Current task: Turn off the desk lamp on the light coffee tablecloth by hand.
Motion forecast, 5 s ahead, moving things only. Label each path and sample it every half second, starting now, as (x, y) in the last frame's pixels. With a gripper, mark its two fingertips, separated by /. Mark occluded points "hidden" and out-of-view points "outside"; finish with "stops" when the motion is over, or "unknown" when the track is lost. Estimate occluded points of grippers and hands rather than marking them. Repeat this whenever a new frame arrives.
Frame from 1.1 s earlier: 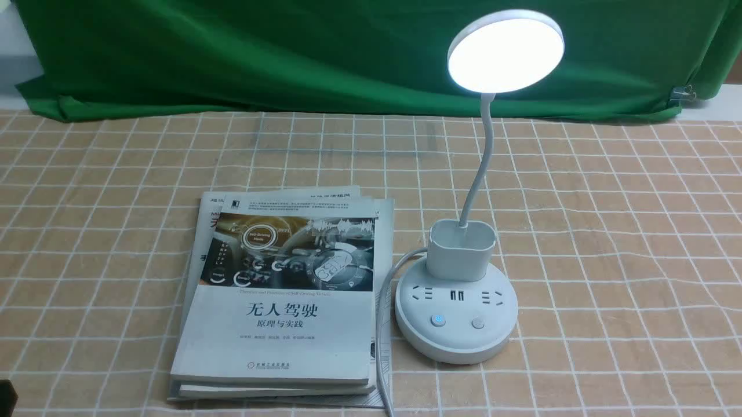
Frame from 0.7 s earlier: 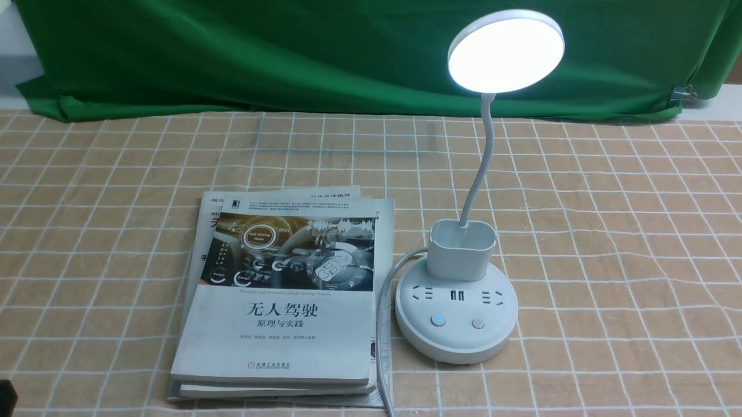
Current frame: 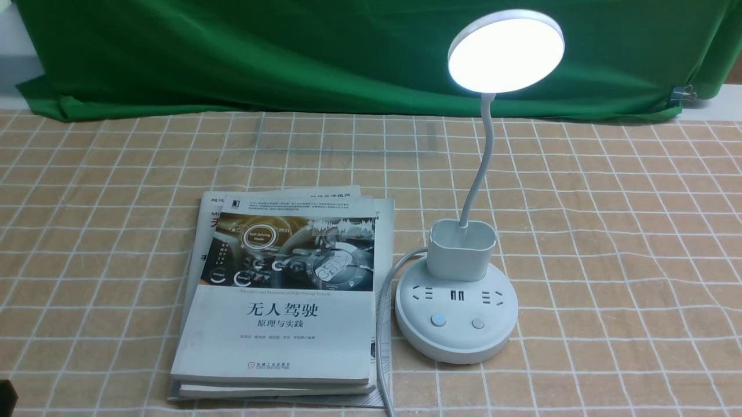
robot's right gripper: outside outside outside (664, 347)/(667, 347) (486, 320)/(489, 319) (473, 320)/(475, 319) (477, 312)/(479, 311) (475, 321)/(478, 320) (478, 300)/(480, 298) (534, 296)/(537, 294) (591, 302)/(597, 299)

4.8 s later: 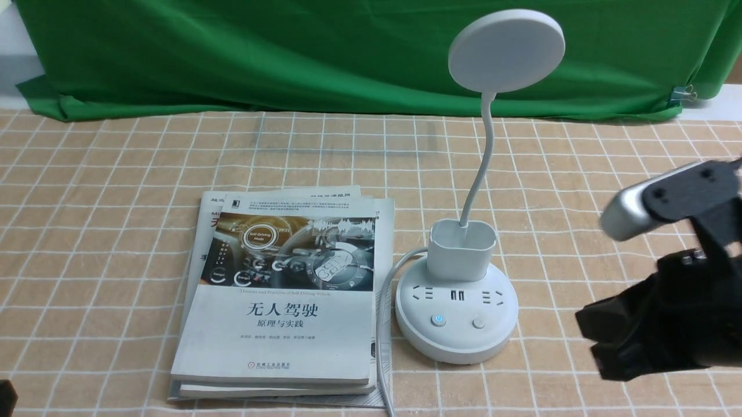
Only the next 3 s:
robot's right gripper: (586, 324)/(591, 321) (630, 281)/(632, 279) outside outside outside stops

